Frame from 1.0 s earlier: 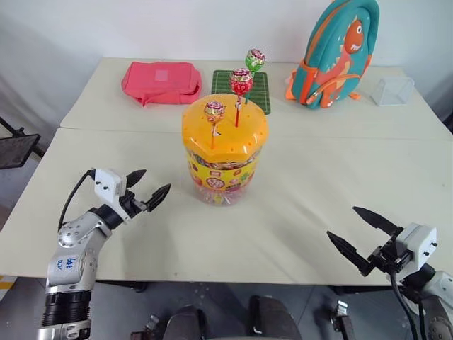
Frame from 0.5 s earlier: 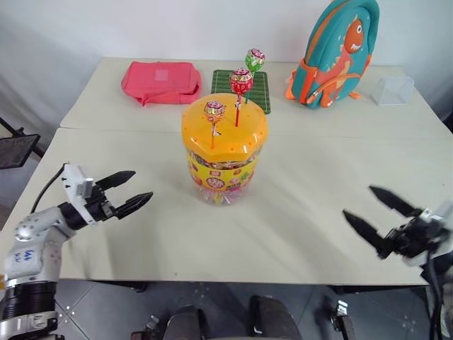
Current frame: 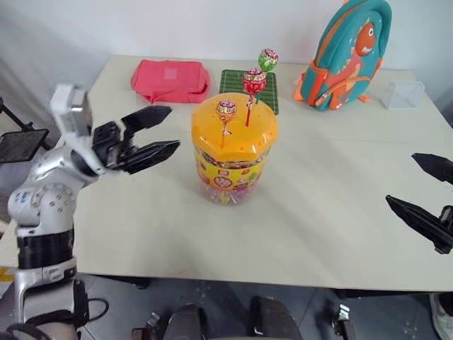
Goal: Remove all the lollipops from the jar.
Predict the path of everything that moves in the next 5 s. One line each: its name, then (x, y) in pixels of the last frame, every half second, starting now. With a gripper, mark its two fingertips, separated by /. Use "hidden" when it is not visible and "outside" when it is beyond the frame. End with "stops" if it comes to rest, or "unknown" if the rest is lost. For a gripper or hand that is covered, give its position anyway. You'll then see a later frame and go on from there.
orange lollipop: (226, 118) (229, 118) (215, 78) (141, 140) (105, 194) (95, 198) (89, 198) stops
red lollipop: (253, 89) (256, 89) (255, 90) (251, 91) (249, 91) (240, 89) (234, 85) (233, 79) (293, 41) (359, 148) (371, 192)
green lollipop: (265, 69) (269, 69) (264, 68) (262, 67) (260, 67) (252, 64) (245, 63) (241, 61) (243, 61) (236, 60) (241, 60)
left gripper: (172, 109)/(180, 142) (217, 120)/(225, 141) (219, 92)/(225, 99) (143, 150)/(147, 153) (104, 203)/(108, 206) (95, 181)/(108, 192) (109, 138)/(122, 163) (131, 125)/(144, 157) (144, 125)/(153, 163) (162, 156)/(167, 199) (155, 156)/(161, 196)
right gripper: (411, 155)/(386, 197) (398, 160)/(375, 205) (397, 148)/(374, 199) (346, 166)/(340, 223) (323, 194)/(325, 245) (312, 143)/(300, 180) (266, 100)/(251, 123) (230, 106)/(225, 114) (269, 76)/(266, 81) (358, 167)/(354, 170) (351, 168)/(346, 175)

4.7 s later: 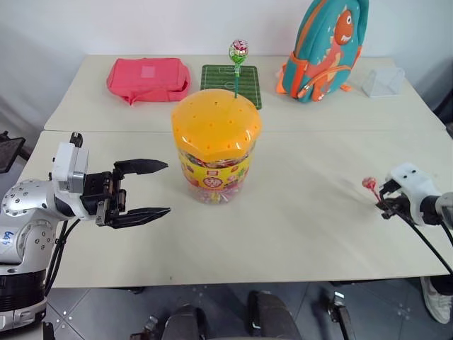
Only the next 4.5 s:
orange lollipop: (87, 201) (88, 201) (90, 201) (82, 205) (75, 207) (73, 208) (73, 208) (75, 208) (76, 207) (78, 206)
red lollipop: (372, 188) (370, 194) (367, 199) (359, 197) (353, 194) (352, 193) (352, 193) (354, 194) stops
green lollipop: (238, 60) (242, 60) (247, 60) (234, 61) (224, 62) (222, 62) (226, 61) (275, 95) (335, 137) (372, 172)
left gripper: (168, 165)/(171, 210) (146, 151)/(154, 186) (124, 136)/(137, 163) (127, 136)/(141, 161) (134, 136)/(148, 162) (135, 135)/(149, 161) (137, 133)/(151, 160) (147, 141)/(156, 174) (158, 153)/(163, 192) (171, 171)/(170, 215)
right gripper: (379, 202)/(376, 205) (332, 145)/(326, 155) (285, 87)/(275, 105) (243, 83)/(237, 94) (227, 85)/(225, 93) (233, 90)/(229, 106) (217, 85)/(213, 98) (265, 113)/(262, 123) (330, 150)/(326, 156) (372, 183)/(369, 186)

